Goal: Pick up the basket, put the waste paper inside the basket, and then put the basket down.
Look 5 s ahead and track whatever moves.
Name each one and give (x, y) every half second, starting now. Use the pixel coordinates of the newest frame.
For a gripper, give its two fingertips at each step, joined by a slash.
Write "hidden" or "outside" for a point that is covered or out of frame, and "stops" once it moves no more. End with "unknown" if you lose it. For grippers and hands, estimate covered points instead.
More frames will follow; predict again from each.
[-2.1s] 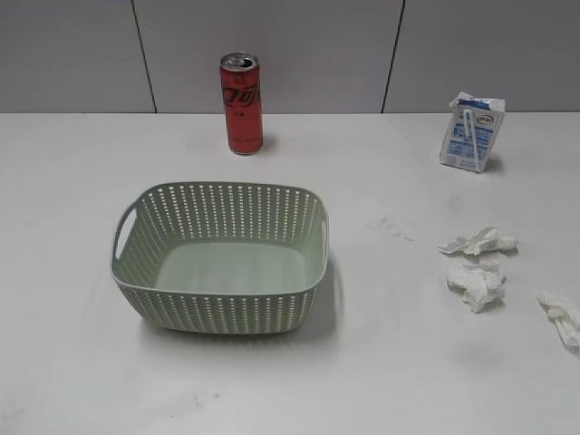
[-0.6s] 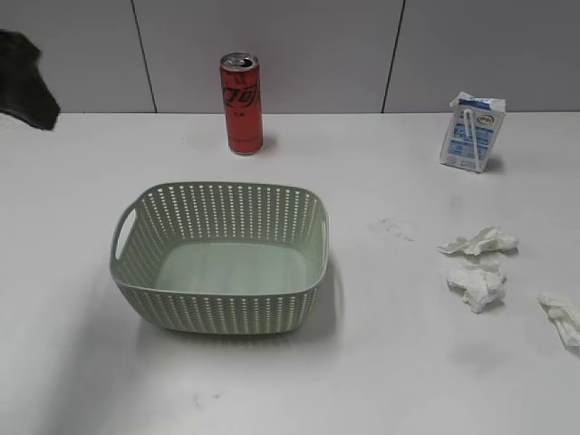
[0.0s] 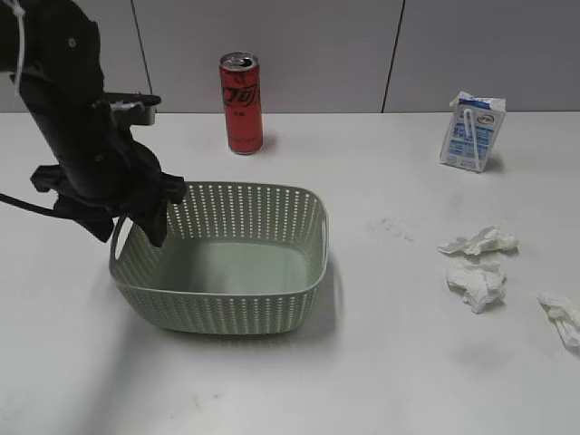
green perforated plastic basket: (220, 257) (220, 252) (218, 241) (216, 238) (214, 235) (212, 232) stops
robot's left gripper: (114, 233)/(159, 241) (138, 257)/(151, 259) (139, 237)/(140, 237) (133, 214)/(134, 214) (130, 217)/(131, 217) (129, 218)/(130, 218) (128, 219)/(129, 219) (126, 223)/(126, 223) stops
robot's right gripper: outside outside outside outside (562, 282)/outside (527, 334)/outside (558, 234)/outside outside outside outside outside

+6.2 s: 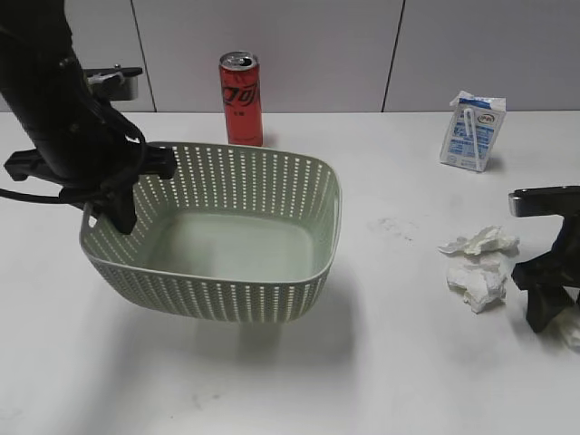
folded white tissue wad: (564, 321) (536, 265) (508, 209) (426, 213) (326, 235) (264, 249) (266, 250) (268, 250) (270, 250) stops
crumpled white tissue ball: (476, 286) (476, 286) (476, 286) (476, 286) (476, 286) (466, 283) (438, 275) (410, 266) (382, 258) (354, 250) (326, 241)
long twisted white tissue: (479, 241) (479, 241) (479, 241) (479, 241) (479, 241) (478, 240) (474, 238) (471, 236) (467, 234) (463, 232) (459, 230)
robot's right gripper: (540, 326)/outside (546, 319)/(567, 317) (526, 247)/(529, 246) (280, 123)/(283, 121) (221, 202)/(268, 170) (421, 149)/(472, 137) (459, 275)/(506, 269) (457, 299)/(501, 293) (454, 267)/(455, 267) (263, 81)/(263, 81) (225, 172)/(278, 150)

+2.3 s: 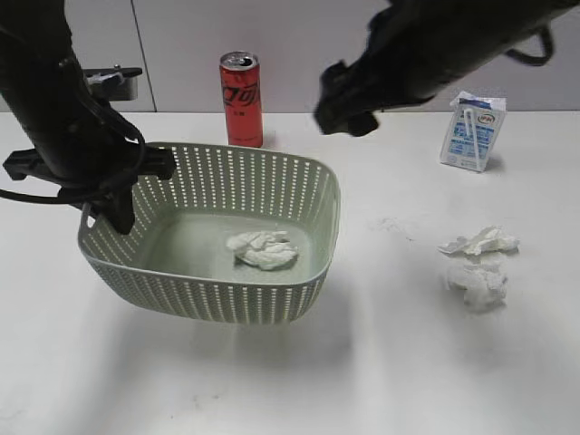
folded white tissue wad: (263, 249) (265, 250) (267, 250) (270, 250) (272, 250) (274, 251) (277, 251) (279, 251) stops
crumpled white tissue ball: (476, 286) (448, 278) (420, 270) (392, 261) (364, 253) (336, 244) (308, 236) (280, 227) (252, 219) (234, 215) (242, 224)
long twisted white tissue: (479, 241) (476, 239) (472, 237) (468, 235) (464, 233) (461, 231) (457, 229) (453, 227) (449, 225) (446, 223) (444, 219)
robot's right gripper: (323, 126)/(371, 101) (463, 248)/(512, 241) (457, 300)/(503, 293) (474, 297)/(477, 297) (335, 134)/(335, 134) (239, 160)/(258, 152) (299, 115)/(353, 94) (474, 186)/(527, 177) (455, 260)/(495, 250) (445, 259)/(478, 254) (416, 183)/(468, 196)

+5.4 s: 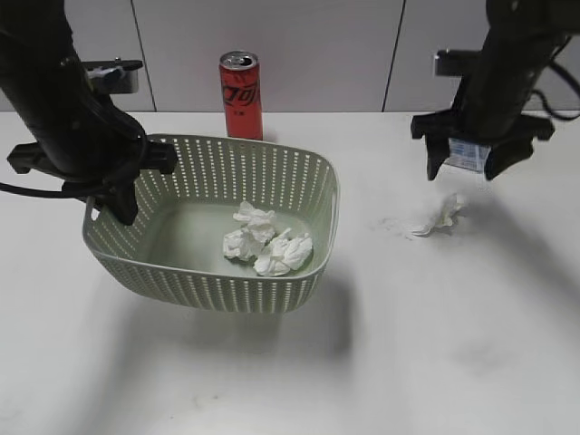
long twisted white tissue: (442, 216) (442, 216) (442, 216) (442, 216) (442, 216) (442, 216) (442, 216) (442, 216) (442, 216) (442, 216) (430, 156)
robot's left gripper: (130, 218)/(130, 218) (125, 224)/(125, 224) (124, 228)/(125, 228) (123, 231)/(123, 231) (123, 231)/(123, 232) (121, 233)/(122, 233) (120, 235)/(121, 235) (125, 229)/(126, 229) (127, 226)/(128, 226) (132, 220)/(133, 220) (132, 220)/(133, 220)
robot's right gripper: (436, 172)/(486, 172) (532, 22)/outside outside outside outside outside (449, 126)/(503, 148) (434, 199)/(479, 223) (420, 193)/(460, 215) (423, 205)/(464, 224) (453, 219)/(454, 219)

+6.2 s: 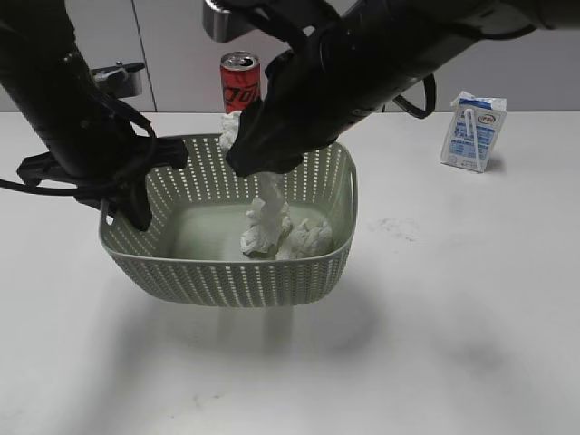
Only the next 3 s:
green perforated plastic basket: (228, 220) (226, 220) (223, 237) (230, 237) stops
folded white tissue wad: (305, 241) (299, 242) (287, 259) stops
crumpled white tissue ball: (265, 228) (262, 228) (255, 245) (259, 243) stops
long twisted white tissue: (255, 170) (241, 189) (227, 219) (233, 221) stops
robot's left gripper: (144, 225)/(145, 225) (145, 224)/(145, 224) (143, 238)/(143, 238) (154, 238)/(155, 238) (116, 223)/(175, 227) (13, 101)/(80, 104) outside
robot's right gripper: (234, 165)/(252, 152) (305, 86)/(353, 68) (541, 46)/outside outside outside outside outside

